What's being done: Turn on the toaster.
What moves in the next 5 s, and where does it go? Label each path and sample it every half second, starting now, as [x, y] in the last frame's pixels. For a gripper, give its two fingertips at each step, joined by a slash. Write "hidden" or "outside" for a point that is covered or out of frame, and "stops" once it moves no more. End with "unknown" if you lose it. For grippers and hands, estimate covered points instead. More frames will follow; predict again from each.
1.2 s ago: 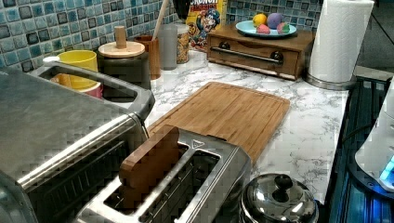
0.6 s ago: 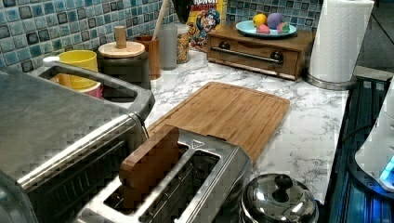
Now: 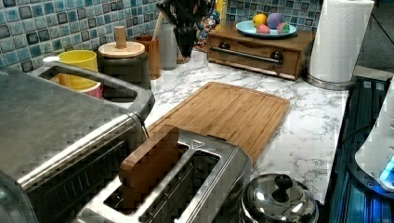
brown wooden toast slice: [150, 165] [150, 165] [150, 165] [150, 165] [150, 165] [150, 165] [150, 165] [150, 167] [146, 171] stops
black robot gripper: [187, 57]/[185, 55] [209, 98]/[206, 96] [222, 110]/[220, 107] [222, 105]/[222, 102] [220, 120]/[221, 117] [209, 127]/[210, 124] [216, 143]/[217, 140] [219, 149]/[220, 145] [223, 166]/[224, 163] [219, 172]/[221, 169] [218, 170]/[219, 167]

